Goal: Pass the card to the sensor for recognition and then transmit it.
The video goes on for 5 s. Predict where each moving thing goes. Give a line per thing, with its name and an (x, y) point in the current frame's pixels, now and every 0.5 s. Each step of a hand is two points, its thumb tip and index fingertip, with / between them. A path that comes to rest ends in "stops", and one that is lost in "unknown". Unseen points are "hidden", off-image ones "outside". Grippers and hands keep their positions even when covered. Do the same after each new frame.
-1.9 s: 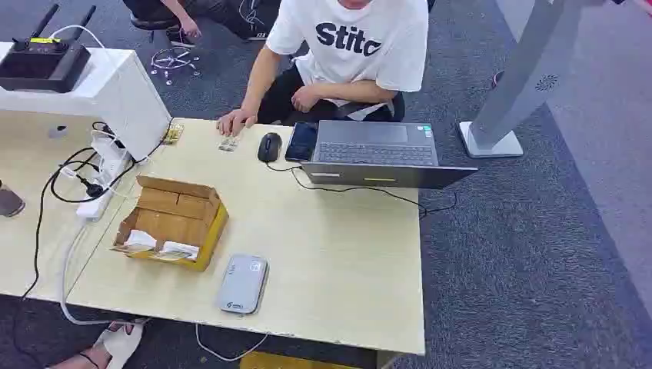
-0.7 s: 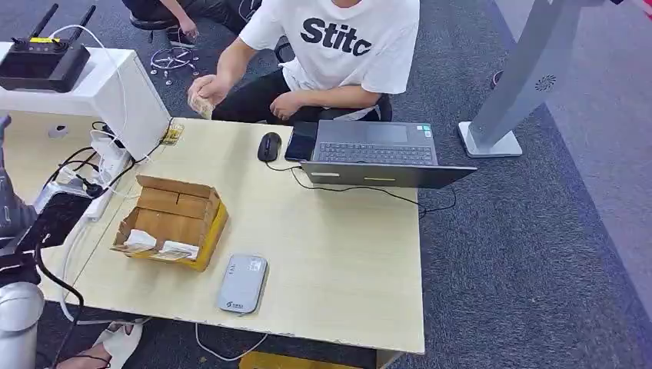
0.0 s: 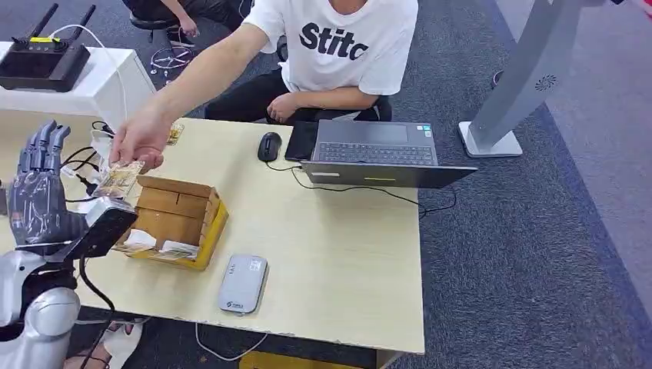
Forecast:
pale printed card: (119, 180) (122, 178) (165, 200) (197, 229) (204, 256) (205, 268) (208, 261) (217, 256) (227, 258) (223, 256) (200, 243)
five-fingered robot hand: (107, 199)/(66, 128) (106, 183)/(98, 162) (153, 201)/(153, 191) (189, 230)/(190, 220) (197, 257)/(199, 246) (199, 268)/(202, 257) (202, 261)/(204, 251) (211, 257)/(212, 246) (220, 259)/(221, 248) (217, 258)/(217, 247) (199, 247)/(195, 235)
human hand on the left: (124, 163)/(113, 166) (126, 170)/(128, 180) (198, 138)/(194, 143) (219, 133)/(212, 138) stops

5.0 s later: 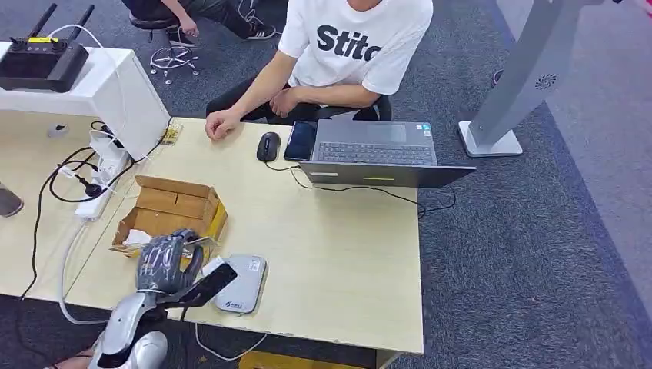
pale printed card: (200, 243) (118, 201) (89, 175) (125, 160) (216, 137) (229, 149) stops
yellow cardboard box: (171, 223) (171, 223) (171, 223) (171, 223) (171, 223) (171, 223) (171, 223) (171, 223) (170, 224) (166, 228) (161, 233)
brown printed card: hidden (171, 254) (171, 254) (171, 254) (171, 254) (171, 254) (171, 254) (171, 254) (170, 255) (164, 260) (158, 264)
five-fingered robot hand: (199, 247)/(195, 235) (124, 203)/(121, 193) (81, 183)/(81, 167) (104, 184)/(90, 156) (114, 209)/(73, 150) (115, 271)/(85, 206) (114, 286)/(99, 224) (121, 294)/(115, 235) (143, 289)/(138, 233) (152, 279)/(146, 228) (156, 275)/(156, 240)
human hand on the left: (219, 134)/(212, 139) (206, 137)/(200, 145) (99, 172)/(81, 166) (134, 161)/(126, 159) (225, 130)/(214, 131) (235, 144)/(221, 148) (221, 152)/(203, 154) (210, 171)/(183, 176) (206, 185)/(181, 191) (200, 190)/(176, 196) (195, 195)/(172, 200)

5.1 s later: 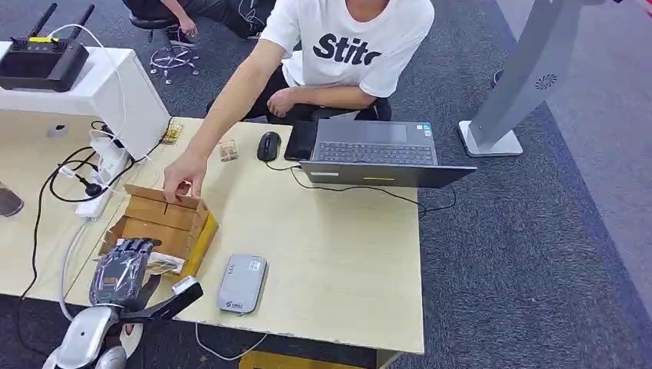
yellow cardboard box: (160, 233) (159, 233) (159, 233) (170, 219) (176, 212) stops
brown printed card: (157, 265) (159, 262) (159, 257) (120, 212) (112, 203) (105, 137) (146, 110) (182, 134) (211, 153) stops
tan printed card: hidden hidden hidden (140, 239) (152, 228) (155, 226) (151, 228) (149, 231) (146, 232) stops
five-fingered robot hand: (157, 274)/(158, 243) (155, 267)/(159, 252) (153, 260)/(157, 250) (115, 216)/(116, 204) (105, 208)/(107, 196) (96, 146)/(95, 129) (135, 151)/(140, 117) outside outside outside outside
human hand on the left: (195, 196)/(171, 201) (194, 196)/(170, 201) (194, 196)/(170, 201) (203, 179)/(181, 187) (122, 187)/(101, 191) (105, 133)/(102, 142) (143, 108)/(143, 115) (146, 170)/(131, 182) (148, 220)/(123, 236) (143, 223)/(126, 236) (138, 226)/(129, 237)

